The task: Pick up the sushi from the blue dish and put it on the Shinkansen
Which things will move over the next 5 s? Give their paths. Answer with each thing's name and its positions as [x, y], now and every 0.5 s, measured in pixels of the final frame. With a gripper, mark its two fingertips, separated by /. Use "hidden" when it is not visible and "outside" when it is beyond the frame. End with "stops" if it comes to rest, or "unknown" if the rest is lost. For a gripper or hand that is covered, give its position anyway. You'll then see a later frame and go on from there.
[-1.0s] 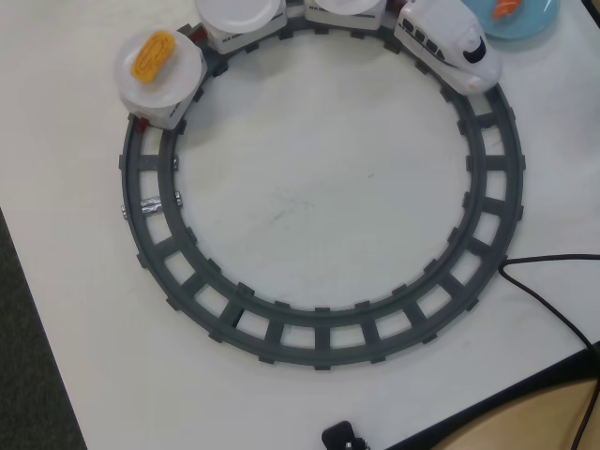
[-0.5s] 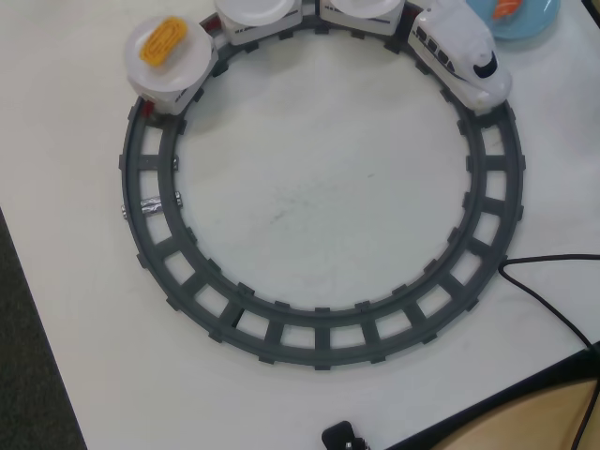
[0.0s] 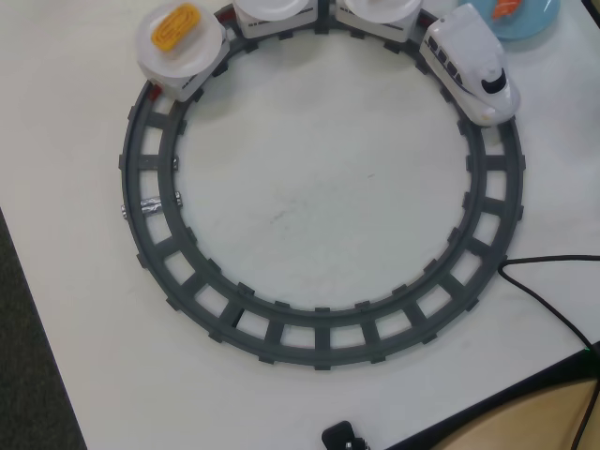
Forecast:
orange salmon sushi: [507, 4] [507, 4] [507, 4] [507, 4] [507, 4] [507, 4] hidden hidden hidden hidden [473, 14]
white toy Shinkansen train: [326, 35] [340, 37] [357, 40] [374, 47] [392, 55] [408, 65] [423, 76] [436, 88] [446, 99] [455, 111] [462, 124]
yellow egg sushi: [175, 26] [189, 13] [204, 3] [215, 1] hidden hidden hidden hidden hidden hidden hidden
cream white sushi: hidden hidden [423, 0] [439, 5] [454, 16] [468, 29] [480, 41] [491, 57] [499, 73] [506, 89] [512, 105]
robot gripper: outside outside outside outside outside [496, 0]/[526, 12] [498, 1]/[519, 10] outside outside outside [464, 9]/[485, 19]

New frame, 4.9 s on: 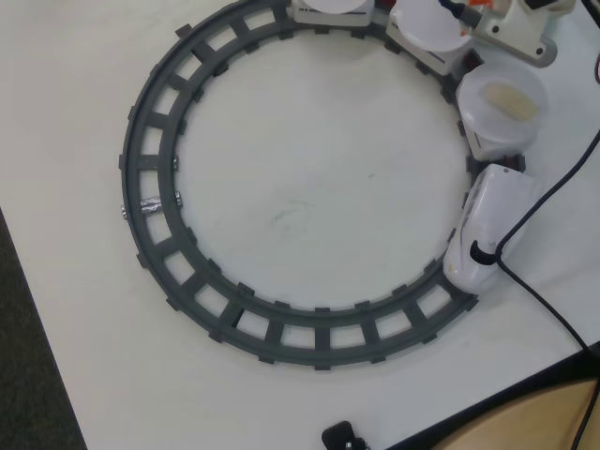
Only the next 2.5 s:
orange salmon sushi: [473, 13] [472, 20] [469, 33] [468, 46] [477, 58] [482, 65]
white toy Shinkansen train: [461, 121] [466, 134] [468, 147] [470, 159] [470, 169] [470, 175]
cream white sushi: [511, 101] [515, 120] [517, 139] [518, 158] [516, 176] [515, 187]
robot gripper: [464, 8]/[486, 18] [463, 14]/[485, 24] [456, 28]/[484, 39] [451, 38]/[484, 52] outside outside

